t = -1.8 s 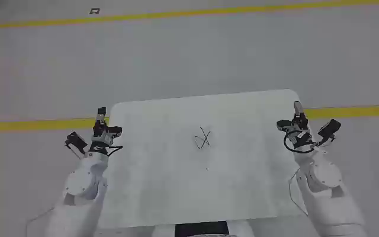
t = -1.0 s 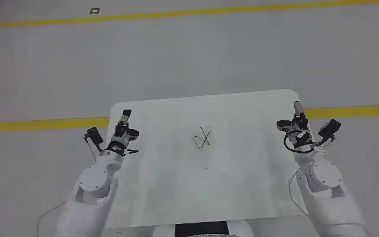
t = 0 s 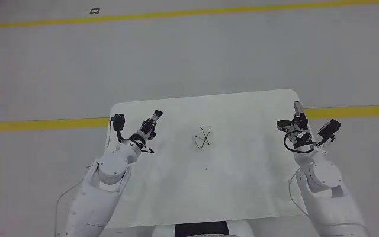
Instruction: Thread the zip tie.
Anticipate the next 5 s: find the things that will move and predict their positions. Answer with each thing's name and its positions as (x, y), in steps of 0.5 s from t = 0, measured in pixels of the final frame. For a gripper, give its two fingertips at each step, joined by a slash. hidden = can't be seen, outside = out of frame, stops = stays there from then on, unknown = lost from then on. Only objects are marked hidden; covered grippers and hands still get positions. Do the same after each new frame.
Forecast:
robot's left gripper: (148, 129)/(158, 110) (161, 126)/(177, 110) (175, 130)/(195, 118) (185, 126)/(206, 116) (193, 128)/(216, 117) (194, 132)/(218, 122) (194, 132)/(218, 123) (196, 137)/(221, 129) (194, 138)/(219, 132) (193, 137)/(219, 131) (197, 135)/(216, 131)

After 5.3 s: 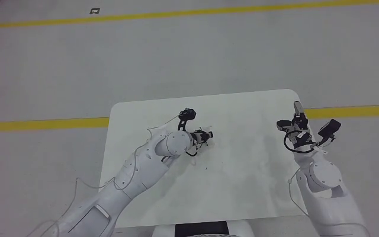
black zip tie: (204, 136) (204, 136) (204, 136) (204, 136) (204, 137) (204, 139) (204, 140) (201, 143) (200, 147) (196, 160) (195, 163)
robot's left gripper: (198, 136)/(210, 135) (202, 136)/(202, 136) (198, 137)/(206, 137) (200, 137)/(205, 137) (199, 137)/(204, 137) (204, 136)/(204, 135) (199, 140)/(199, 140) (200, 145)/(200, 145) (200, 147)/(200, 147) (196, 164)/(196, 164) (193, 165)/(193, 165)

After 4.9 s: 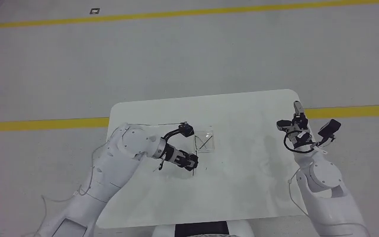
black zip tie: (195, 163) (195, 163) (196, 165) (191, 172) (185, 175) stops
robot's left gripper: (193, 165)/(193, 165) (193, 165)/(193, 165) (193, 165)/(193, 165) (192, 178)/(192, 178) (181, 179)/(182, 179) (181, 179)/(182, 179) (181, 179)/(182, 179) (181, 179)/(182, 179) (181, 179)/(182, 179) (181, 179)/(182, 179) (185, 183)/(185, 183)
robot's right gripper: (296, 103)/(278, 123) (296, 103)/(278, 123) (296, 103)/(278, 123) (296, 103)/(278, 123) (296, 103)/(278, 123) (292, 101)/(277, 121) (242, 108)/(245, 122) (233, 115)/(237, 126) (218, 135)/(220, 138) (205, 149)/(204, 152) (203, 153)/(201, 155)

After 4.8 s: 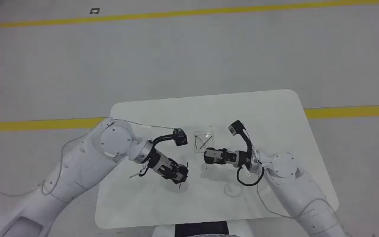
robot's right gripper: (203, 153)/(201, 155) (203, 153)/(201, 155) (198, 152)/(197, 155) (198, 149)/(197, 152) (198, 149)/(197, 152) (191, 153)/(193, 155) (187, 152)/(188, 153) (186, 154)/(187, 154) (185, 156)/(186, 156) (184, 158)/(185, 158) (183, 159)/(184, 159)

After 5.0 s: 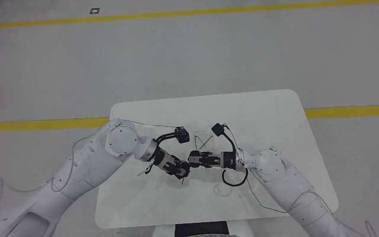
black zip tie: (186, 171) (187, 171) (185, 167) (187, 160) (190, 153) (190, 151) (191, 147) (195, 142) (197, 138) (196, 140) (194, 141)
robot's left gripper: (184, 174)/(184, 174) (184, 174)/(184, 174) (182, 169)/(187, 179) (178, 162)/(188, 183) (179, 158)/(190, 180) (178, 158)/(189, 178) (180, 155)/(193, 173) (183, 146)/(197, 164) (184, 146)/(197, 162) (183, 143)/(196, 158) (184, 141)/(197, 156)
robot's right gripper: (183, 159)/(184, 159) (184, 159)/(184, 159) (185, 158)/(185, 158) (187, 153)/(187, 153) (193, 143)/(193, 143) (194, 143)/(194, 144) (196, 139)/(196, 139) (202, 136)/(201, 136) (204, 132)/(203, 133) (205, 132)/(204, 132) (202, 134)/(202, 135)

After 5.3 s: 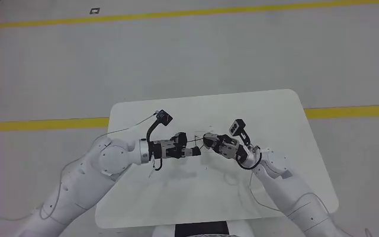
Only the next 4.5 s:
robot's left gripper: (183, 139)/(196, 152) (184, 138)/(198, 153) (185, 137)/(199, 153) (187, 138)/(199, 149) (191, 139)/(199, 146) (194, 139)/(200, 144) (195, 140)/(199, 143) (196, 140)/(198, 142) (197, 141)/(197, 141) (195, 139)/(195, 139)
robot's right gripper: (200, 135)/(200, 136) (198, 138)/(198, 138) (199, 136)/(198, 137) (197, 137)/(197, 138) (197, 136)/(197, 137) (198, 135)/(197, 136) (197, 136)/(197, 136) (196, 137)/(196, 138) (196, 137)/(196, 138) (213, 122)/(202, 138)

